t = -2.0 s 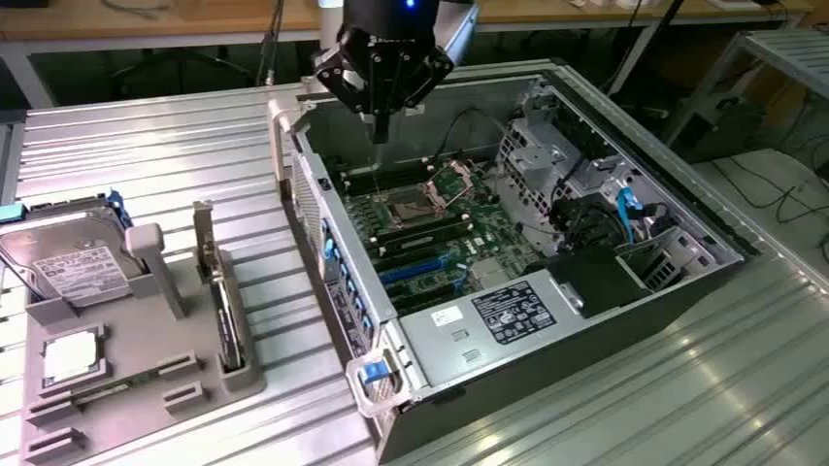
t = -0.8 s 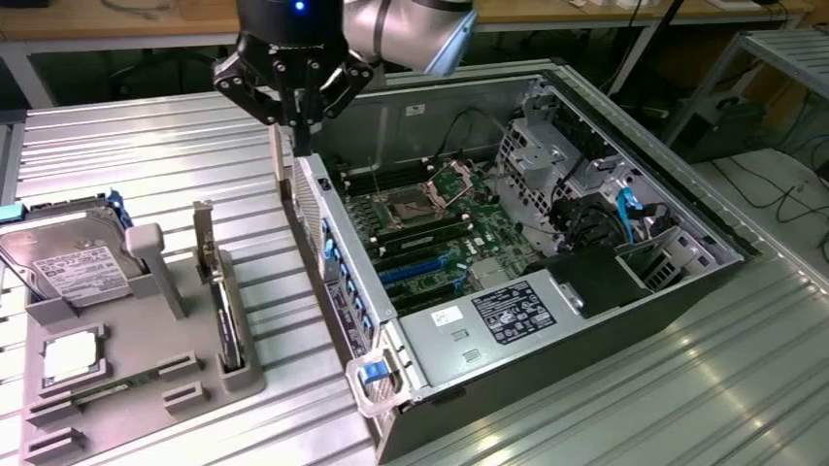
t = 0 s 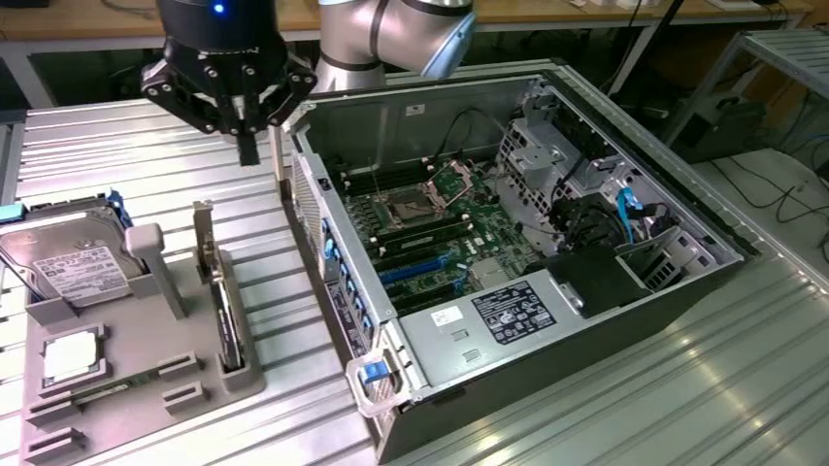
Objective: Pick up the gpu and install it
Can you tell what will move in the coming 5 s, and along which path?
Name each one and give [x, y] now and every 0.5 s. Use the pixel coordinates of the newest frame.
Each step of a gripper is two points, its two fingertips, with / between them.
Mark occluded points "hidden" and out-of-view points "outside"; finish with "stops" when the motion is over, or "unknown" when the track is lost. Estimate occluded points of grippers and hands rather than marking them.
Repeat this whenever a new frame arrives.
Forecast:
gripper: [253, 158]/[252, 158] [224, 163]/[224, 163] [197, 167]/[197, 167] [185, 169]/[184, 169] [186, 169]/[183, 170] [201, 167]/[168, 172] [215, 166]/[152, 175] [218, 174]/[147, 185] [224, 199]/[153, 212] [226, 207]/[156, 221] [228, 218]/[160, 232]

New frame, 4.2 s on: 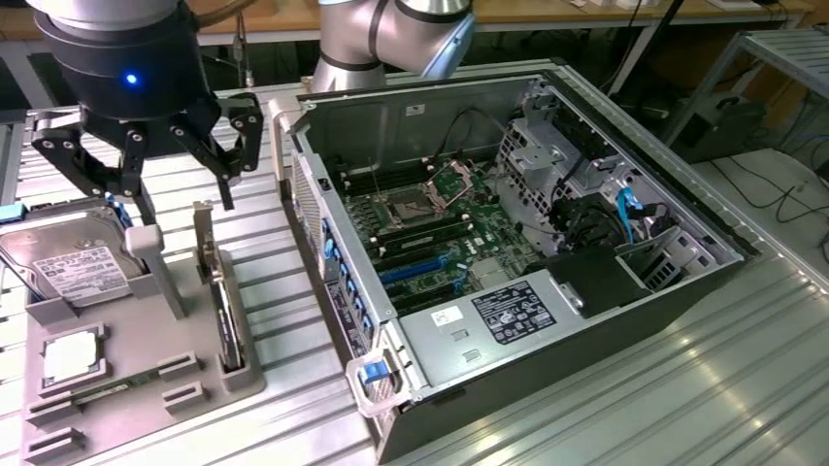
gripper: [225, 203]/[154, 217] [227, 211]/[158, 225] [229, 221]/[162, 236] [232, 231]/[165, 247] [235, 239]/[169, 254] [237, 245]/[173, 260] [239, 250]/[176, 266] [240, 255]/[179, 270] [243, 262]/[181, 278] [244, 270]/[184, 286] [247, 277]/[188, 294]

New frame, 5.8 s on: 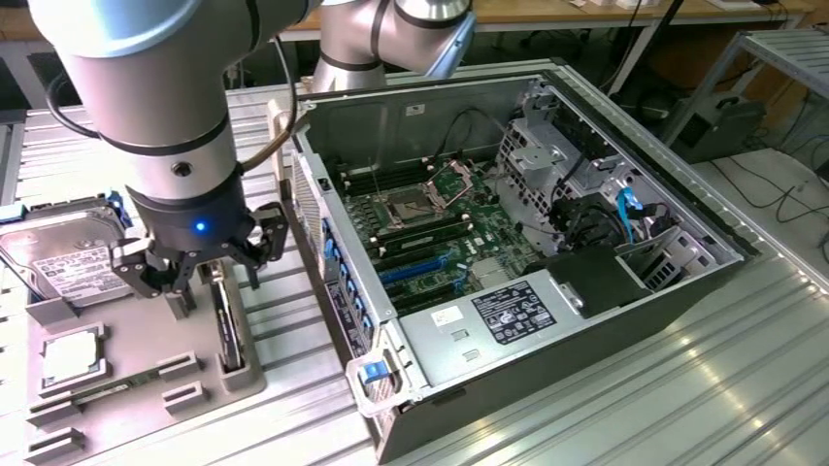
gripper: [252, 283]/[195, 302] [251, 288]/[195, 307] [250, 294]/[195, 312] [251, 298]/[196, 315] [252, 302]/[198, 318] [252, 302]/[198, 318] [246, 305]/[205, 317] [242, 307]/[209, 316] stops

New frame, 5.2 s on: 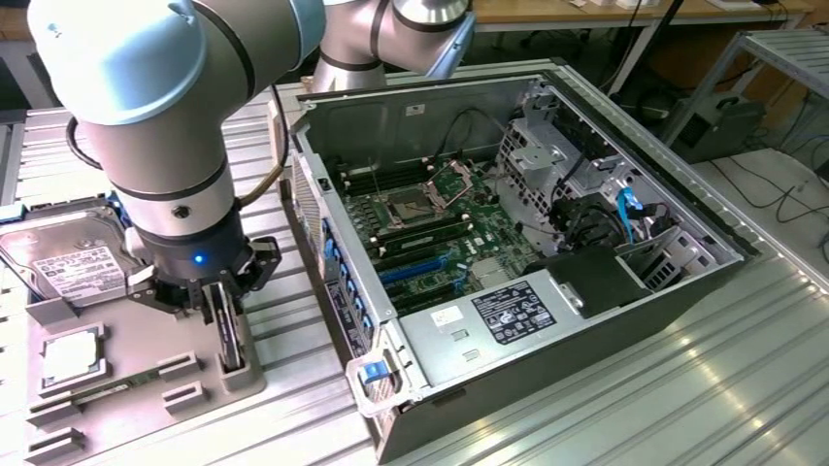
graphics card: [222, 309] [222, 309] [222, 309] [222, 309] [220, 306] [217, 299] [212, 286] [207, 273] [202, 260] [197, 247] [192, 234]
gripper: [237, 308]/[212, 316] [234, 310]/[216, 315] [234, 310]/[216, 315] [234, 310]/[216, 315] [233, 309]/[215, 314] [230, 299]/[211, 304] [226, 287]/[206, 292] [222, 275]/[201, 280] [217, 261]/[196, 267] [211, 244]/[189, 249] [206, 227]/[182, 232]

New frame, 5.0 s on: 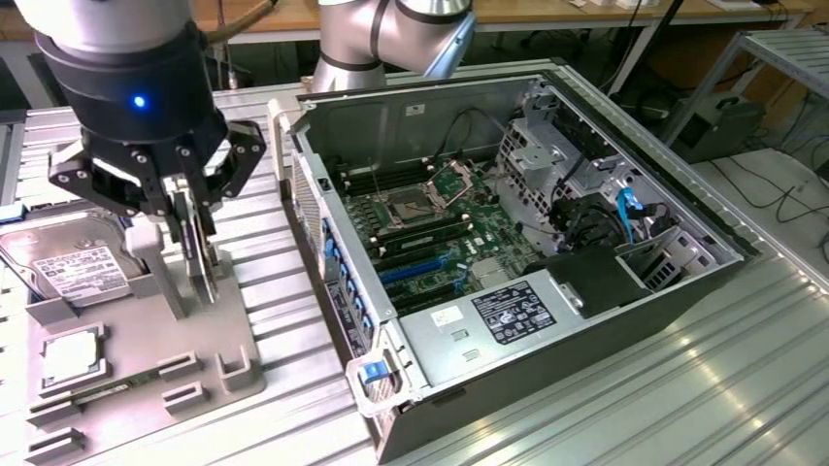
graphics card: [192, 234] [186, 216] [180, 198] [180, 191] [199, 188] [235, 182] [267, 178] [297, 173] [327, 169] [358, 164] [383, 161]
gripper: [206, 227]/[182, 232] [199, 209]/[174, 214] [194, 192]/[168, 197] [191, 184]/[165, 189] [207, 181]/[181, 186] [241, 175]/[217, 180] [276, 169]/[252, 173] [306, 163]/[284, 167] [332, 159]/[311, 162] [357, 154]/[337, 158] [384, 150]/[365, 153]

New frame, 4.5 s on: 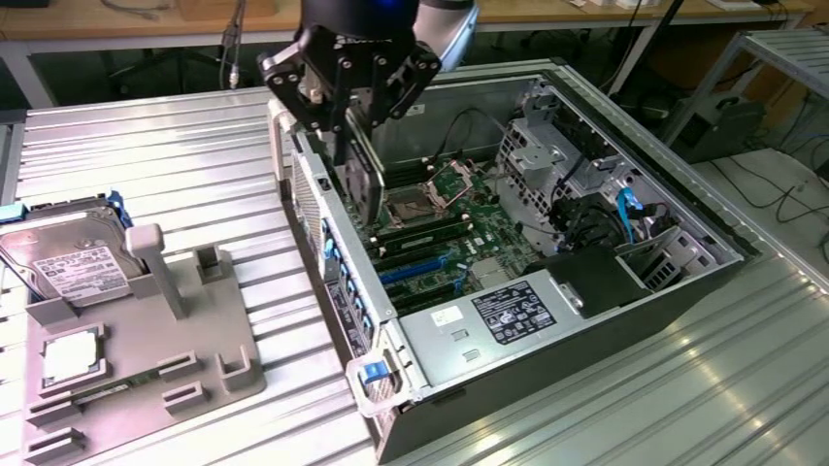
graphics card: [358, 164] [383, 161] [408, 157] [433, 153] [455, 149] [476, 145] [497, 141] [514, 136] stops
gripper: [357, 154]/[337, 158] [384, 150]/[365, 153] [407, 146]/[389, 149] [429, 142]/[412, 145] [456, 138]/[439, 141] [475, 135]/[459, 138] [494, 132]/[479, 134] [513, 128]/[499, 131] stops

